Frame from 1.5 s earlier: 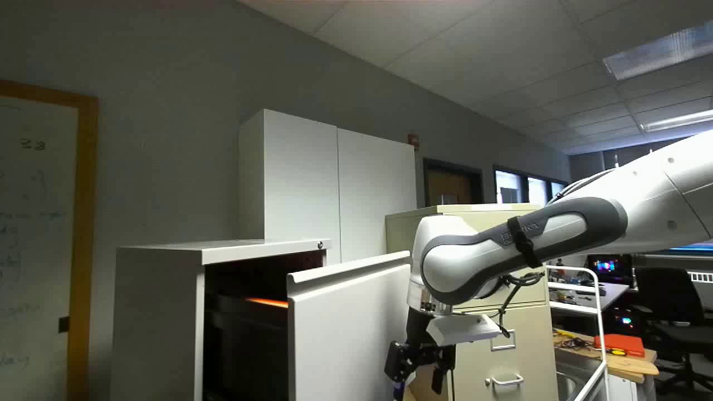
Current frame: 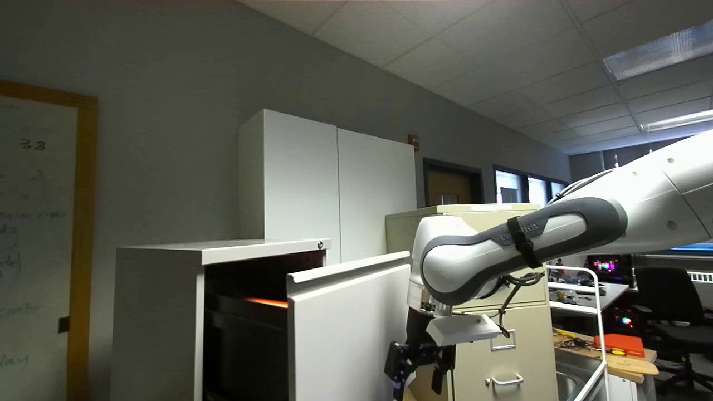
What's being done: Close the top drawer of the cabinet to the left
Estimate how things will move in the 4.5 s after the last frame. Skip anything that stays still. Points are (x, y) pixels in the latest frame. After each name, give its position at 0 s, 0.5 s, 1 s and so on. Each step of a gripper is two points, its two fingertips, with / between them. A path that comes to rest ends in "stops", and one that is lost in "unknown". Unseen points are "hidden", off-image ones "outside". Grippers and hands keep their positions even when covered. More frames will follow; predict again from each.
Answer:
light gray cabinet drawer: (316, 333) (316, 333) (316, 333) (316, 333) (311, 332) (301, 331) (288, 328) (276, 326) (270, 325) (266, 324)
gripper: (435, 392)/(400, 400) (437, 388)/(402, 396) (432, 384)/(408, 389) (410, 374)/(406, 375) (384, 348)/(383, 348) (354, 335)/(354, 335) (316, 325)/(316, 325) (273, 315)/(273, 315) (241, 334)/(241, 334) (234, 336)/(234, 336)

